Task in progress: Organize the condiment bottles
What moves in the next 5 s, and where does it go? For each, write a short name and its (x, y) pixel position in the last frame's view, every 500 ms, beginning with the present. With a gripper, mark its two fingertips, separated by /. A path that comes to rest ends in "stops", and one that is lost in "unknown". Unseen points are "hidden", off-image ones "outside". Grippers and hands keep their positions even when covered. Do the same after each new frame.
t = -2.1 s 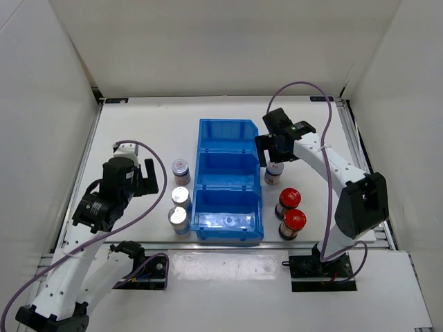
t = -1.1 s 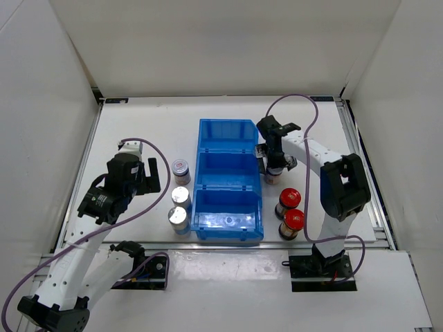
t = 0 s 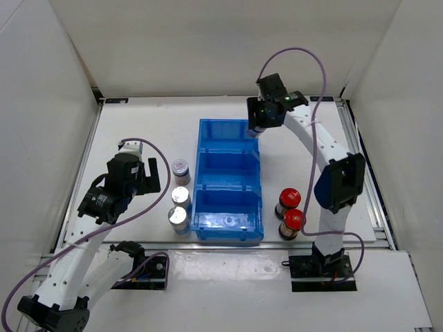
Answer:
small white-lidded jar: (256, 127) (248, 141) (243, 141) stops
small white-lidded jar: (181, 172) (181, 172) (181, 172) (181, 172) (181, 172) (179, 170) (174, 169) (174, 169) (174, 169) (176, 169) (178, 154)
robot's left gripper: (131, 180)/(156, 179) (130, 180)/(156, 179) (133, 181)/(158, 179) (160, 163)/(182, 163) (171, 163)/(192, 162) (174, 163)/(188, 161) (177, 149)/(178, 149) (164, 154)/(186, 153) (164, 167)/(185, 165) (168, 165)/(186, 163) (167, 165)/(183, 163)
robot's right gripper: (250, 127)/(266, 126) (241, 147)/(255, 144) (236, 140)/(257, 137) (248, 119)/(274, 117) (265, 129)/(290, 128) (269, 130)/(295, 128) (270, 131)/(296, 129) stops

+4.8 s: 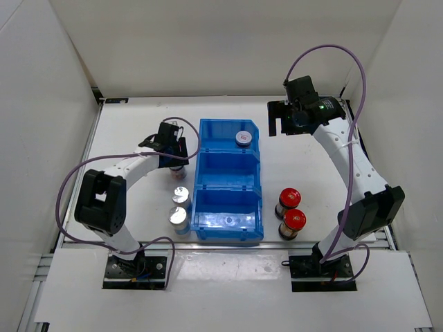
small white-lidded jar: (178, 169) (178, 132) (196, 125) (217, 129) (219, 136) stops
red-lidded sauce jar: (288, 203) (288, 203) (288, 203) (288, 203) (288, 203) (288, 203) (288, 203) (288, 202) (290, 196) (265, 176) (244, 167)
robot's left gripper: (169, 164)/(185, 162) (164, 143)/(181, 141) (194, 115)/(211, 116) (210, 124)/(225, 126) (212, 133)/(227, 135) (206, 127)/(225, 129) (161, 120)/(186, 119) (151, 162)/(176, 161) (149, 168)/(174, 167) (144, 173)/(170, 172) (141, 176)/(166, 175)
robot's right gripper: (273, 132)/(299, 130) (273, 133)/(299, 131) (275, 136)/(302, 134) (278, 136)/(305, 133) (280, 137)/(307, 133) (282, 144)/(309, 140) (278, 163)/(304, 163) (279, 199)/(305, 200) (281, 202)/(300, 204) (267, 160)/(286, 158) (237, 172)/(255, 168)

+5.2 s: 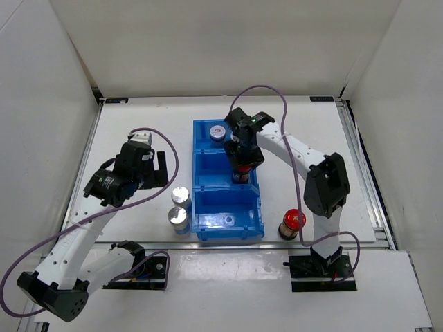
red-lidded sauce jar: (292, 224) (292, 224) (292, 224) (293, 223) (278, 200) (234, 154) (204, 165) (204, 160) (206, 164) (206, 164) (210, 165)
robot's left gripper: (139, 178)/(165, 177) (138, 178)/(164, 177) (141, 180)/(166, 179) (142, 180)/(168, 180) (141, 181)/(166, 180) (142, 183)/(167, 180) (148, 191)/(173, 188) (157, 192)/(181, 190) (167, 193)/(190, 193) stops
robot's right gripper: (235, 173)/(252, 168) (233, 148)/(258, 142) (274, 206)/(301, 207) (280, 220)/(300, 223) (281, 185)/(302, 189) (211, 151)/(229, 146) (193, 157)/(208, 150) (194, 155)/(209, 148) (195, 157)/(210, 151) stops

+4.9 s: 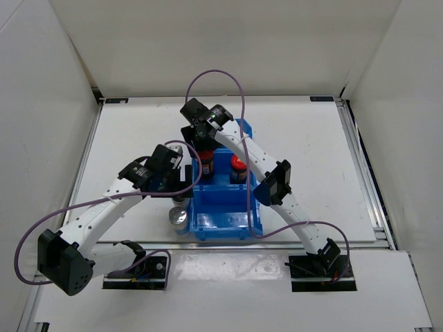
red-lidded sauce jar: (239, 169) (252, 167) (244, 167) (240, 166) (241, 165) (241, 165) hidden (241, 165) stops
red-lidded sauce jar: (206, 163) (234, 173) (225, 172) (218, 170) (216, 169) (216, 169) hidden (216, 169) hidden (216, 169) (216, 169)
silver-capped shaker: (182, 200) (183, 202) (183, 202) (183, 202) (178, 195) (203, 174) (235, 197) (244, 203) stops
robot's left gripper: (169, 195)/(192, 195) (168, 193)/(191, 193) (168, 194)/(191, 193) (169, 195)/(192, 195) (172, 192)/(188, 192) (184, 141)/(202, 143) (231, 190)/(247, 198) (238, 187)/(259, 199) (197, 179)/(224, 184) (170, 213)/(196, 213) (162, 217)/(187, 214)
robot's right gripper: (195, 156)/(211, 151) (223, 177)/(238, 171) (213, 172)/(227, 164) (206, 168)/(224, 159) (192, 124)/(217, 116) (222, 117)/(251, 113) (289, 134)/(320, 139) (286, 138)/(316, 140) (284, 157)/(313, 158) (279, 163)/(307, 163) (277, 164)/(304, 164)

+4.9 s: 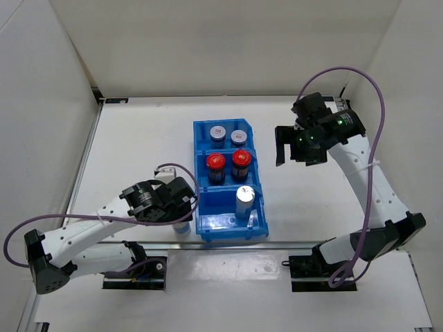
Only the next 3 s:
silver-capped shaker: (179, 220) (179, 214) (198, 194) (211, 201) (215, 205) stops
robot's left gripper: (161, 219)/(186, 216) (169, 208)/(187, 207) (186, 179)/(206, 181) (205, 198)/(222, 203) (204, 191)/(227, 198) (163, 130)/(190, 129) (136, 138)/(161, 132)

